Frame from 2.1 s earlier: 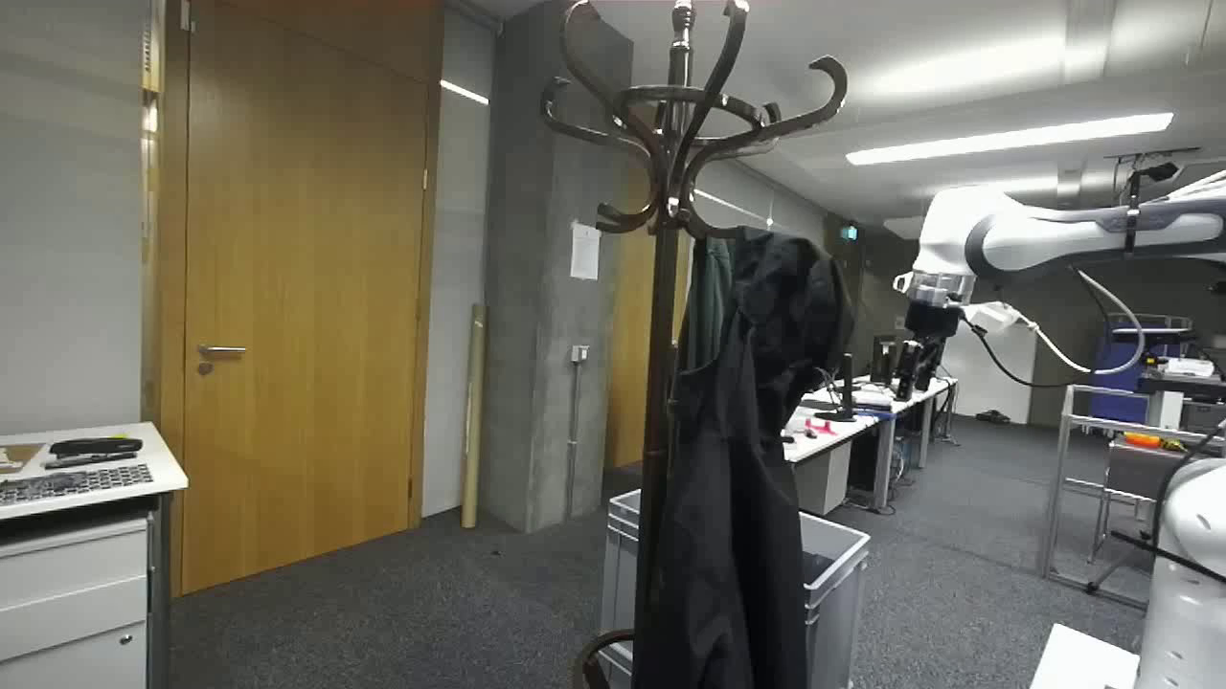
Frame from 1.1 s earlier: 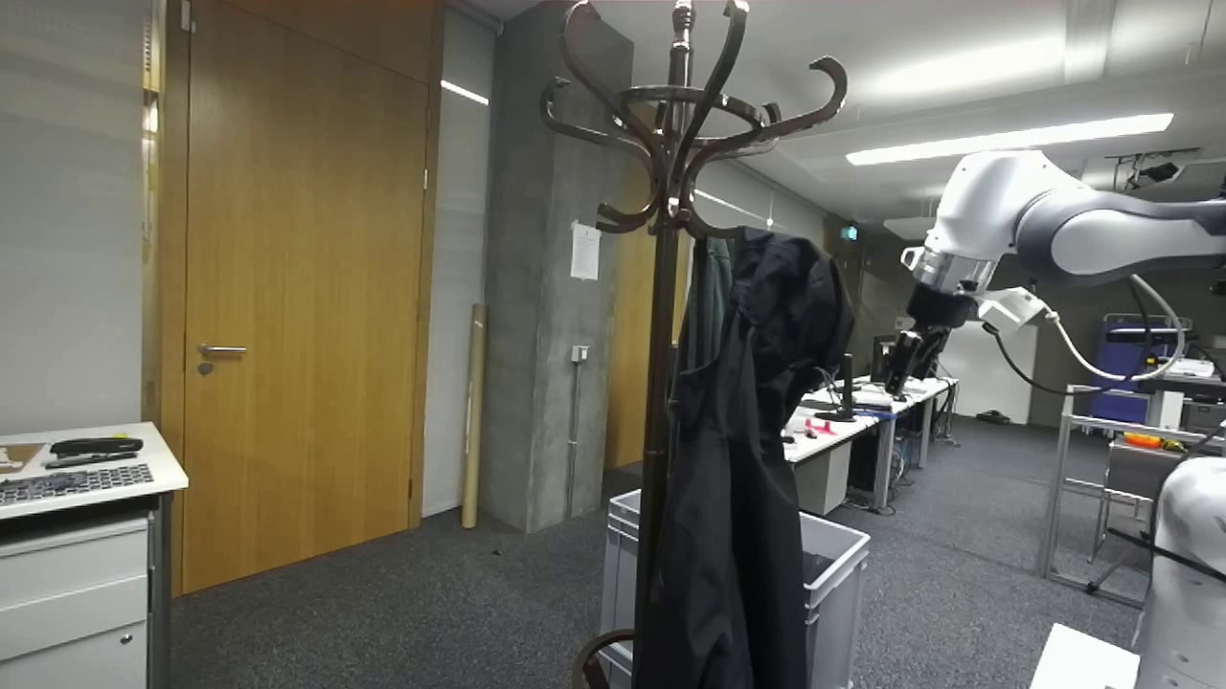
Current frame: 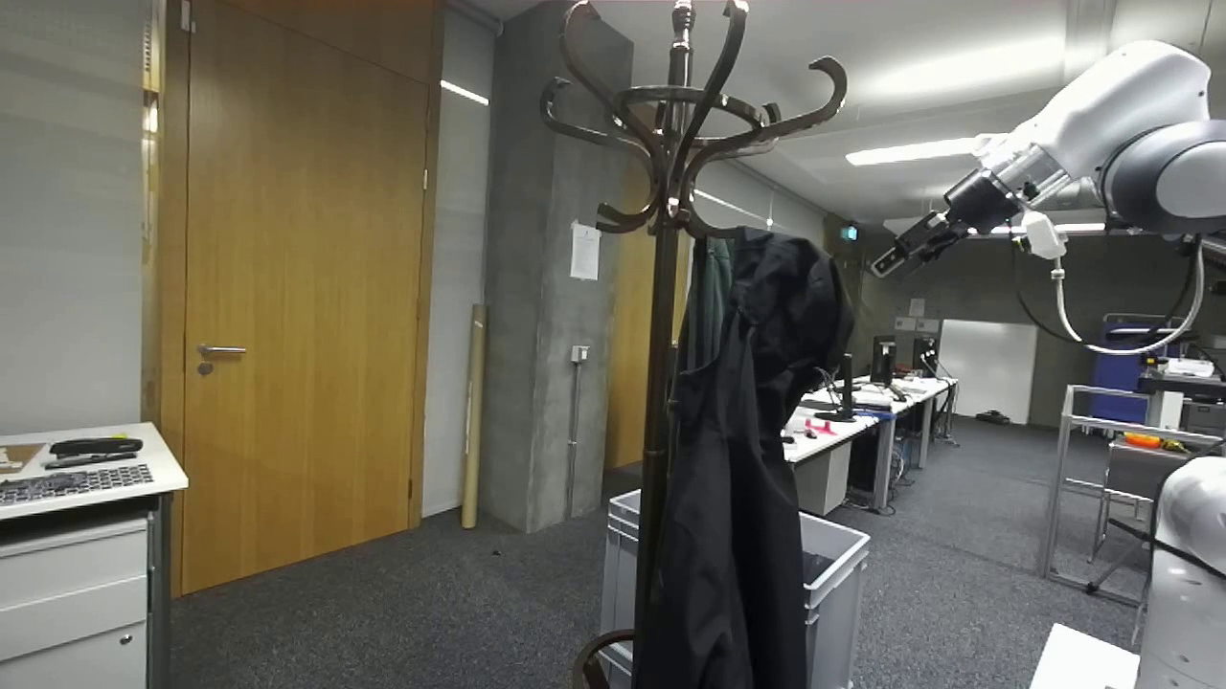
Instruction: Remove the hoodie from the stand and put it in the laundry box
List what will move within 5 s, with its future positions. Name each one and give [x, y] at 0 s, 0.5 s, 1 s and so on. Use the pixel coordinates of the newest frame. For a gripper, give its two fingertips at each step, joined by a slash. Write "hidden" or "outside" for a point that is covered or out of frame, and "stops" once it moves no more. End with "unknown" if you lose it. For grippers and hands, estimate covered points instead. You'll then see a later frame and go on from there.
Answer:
gripper: [895, 274]/[875, 272] [859, 262]/[842, 259] stops

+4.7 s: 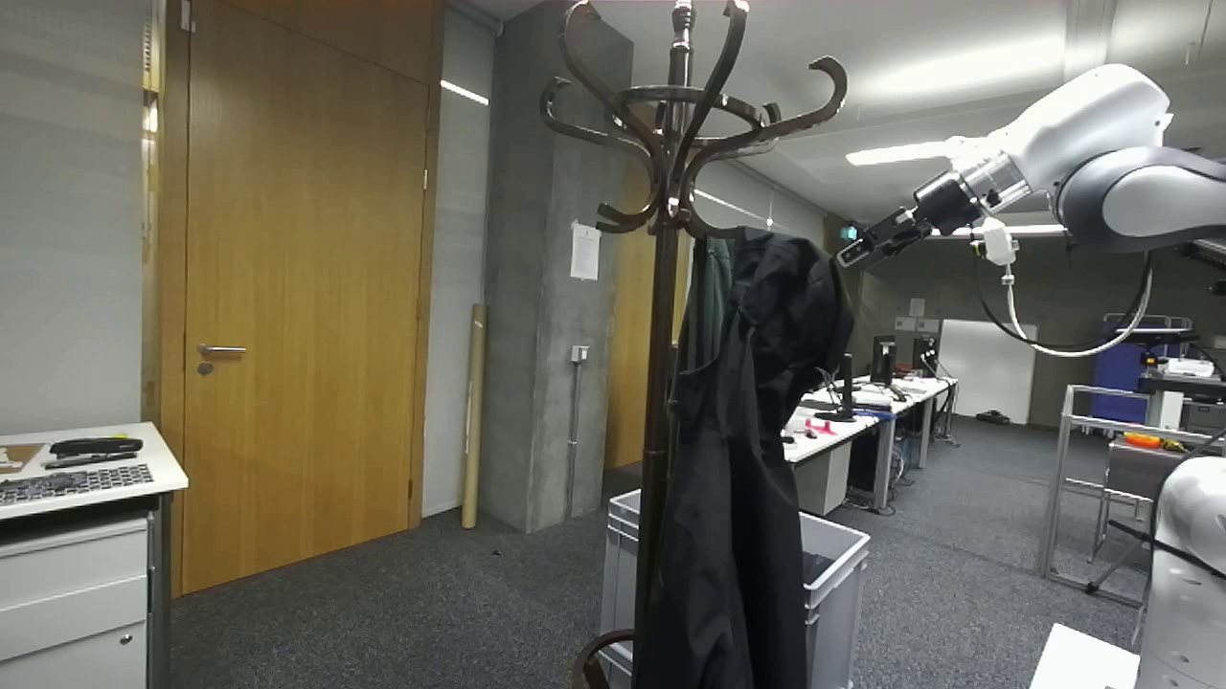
gripper: [857, 263]/[840, 260] [857, 263]/[840, 260] [857, 263]/[840, 260] [857, 263]/[840, 260] [857, 263]/[840, 260] [857, 263]/[840, 260] [857, 263]/[840, 260] [855, 261]/[837, 259] [844, 245]/[828, 240] [842, 246]/[826, 237] [813, 254]/[801, 241]

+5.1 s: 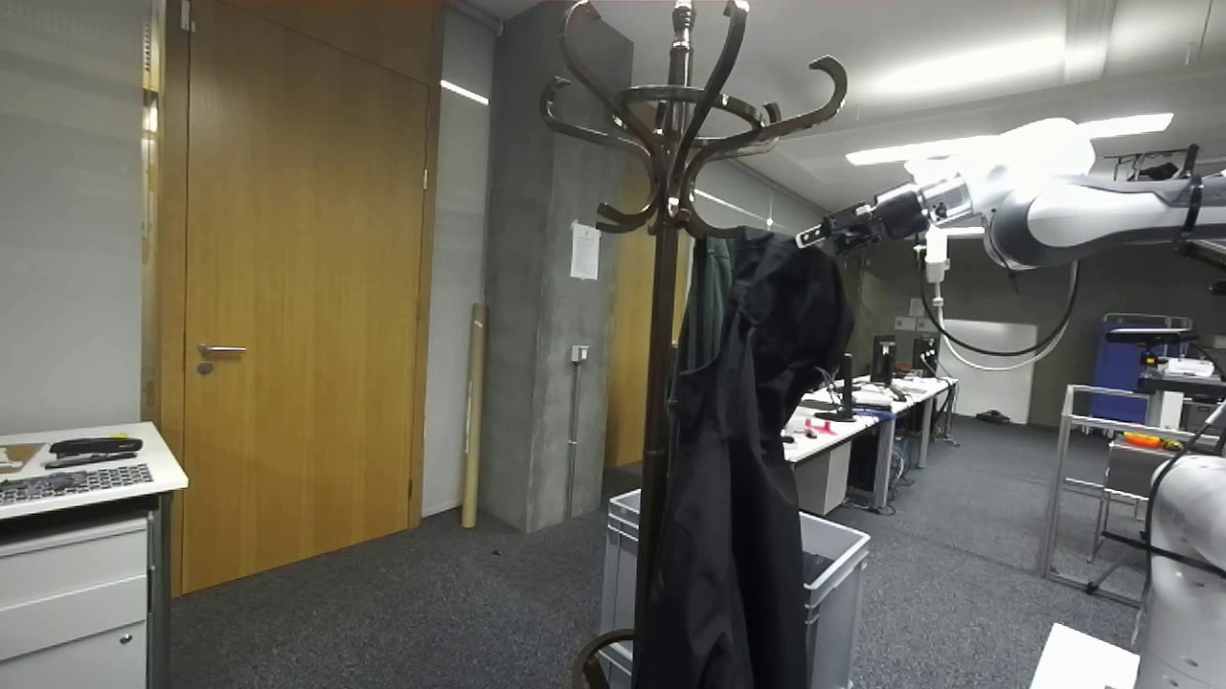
black hoodie: [739, 469] [742, 468] [758, 470] [800, 477] [849, 483] [877, 494] [887, 511] [899, 512] [899, 517] [888, 521] [875, 521]
gripper: [810, 255]/[798, 242] [795, 259]/[789, 251] [794, 239]/[794, 239] [814, 247]/[813, 247] [852, 246]/[851, 246] [891, 247]/[890, 247] [908, 283]/[907, 283] [911, 292]/[910, 292] [911, 292]/[910, 292] [903, 308]/[902, 308] [886, 302]/[886, 302]

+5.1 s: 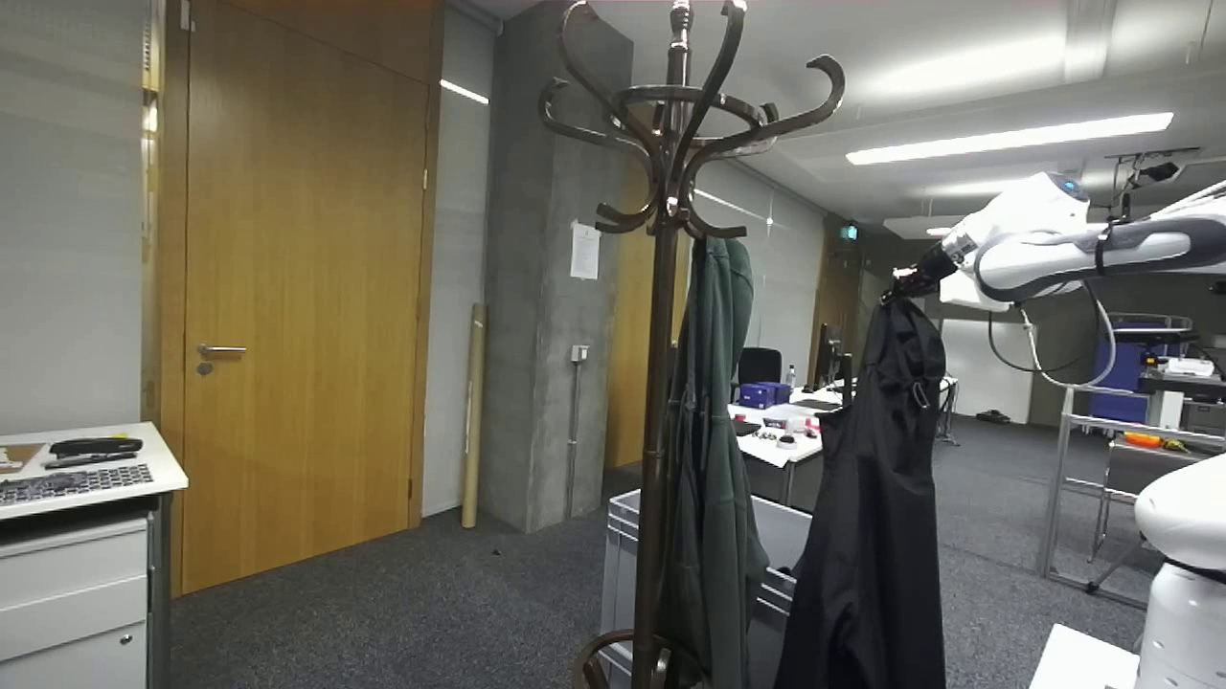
black hoodie: [874, 521] [877, 512] [871, 515] [864, 521] [864, 551] [864, 582] [864, 605] hidden hidden hidden hidden
gripper: [883, 300]/[882, 300] [868, 287]/[867, 287] [858, 268]/[857, 268] [828, 292]/[828, 292] [820, 311]/[819, 310] [821, 309]/[807, 305] [832, 295]/[802, 286] [838, 270]/[808, 258] [881, 237]/[848, 226] [925, 236]/[885, 234] [945, 264]/[904, 264]

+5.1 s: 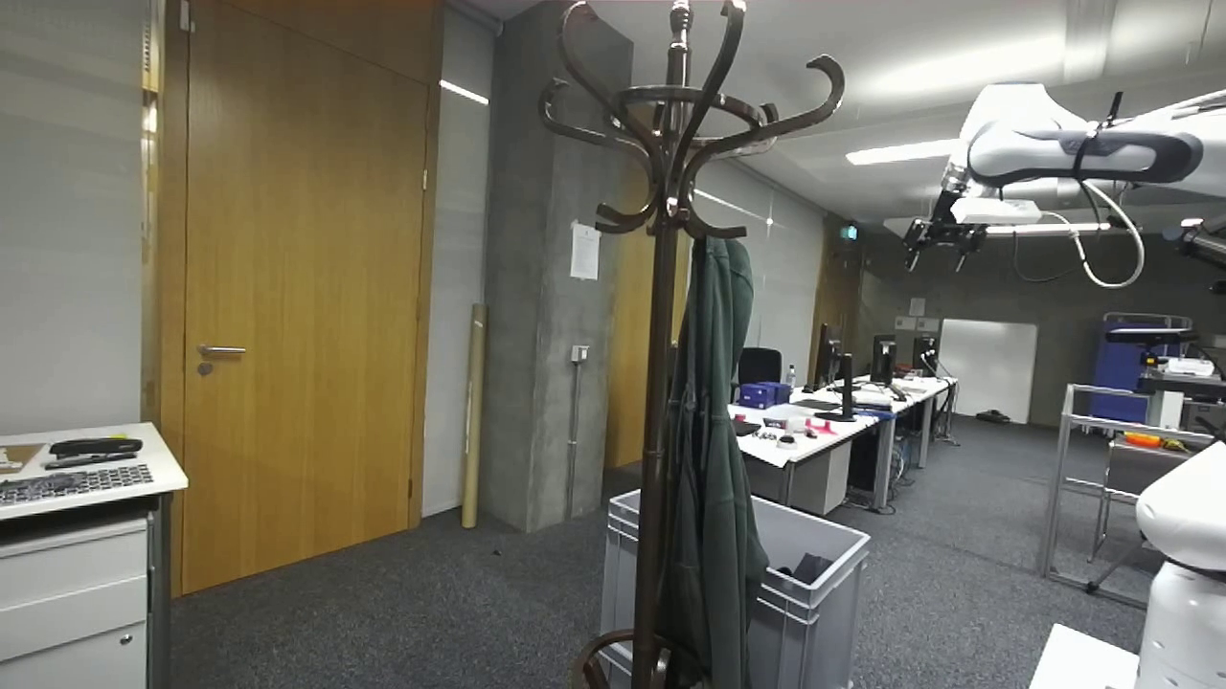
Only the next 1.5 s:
gripper: [952, 269]/[911, 269] [960, 285]/[921, 285] [953, 318]/[915, 316] [951, 325]/[913, 323]

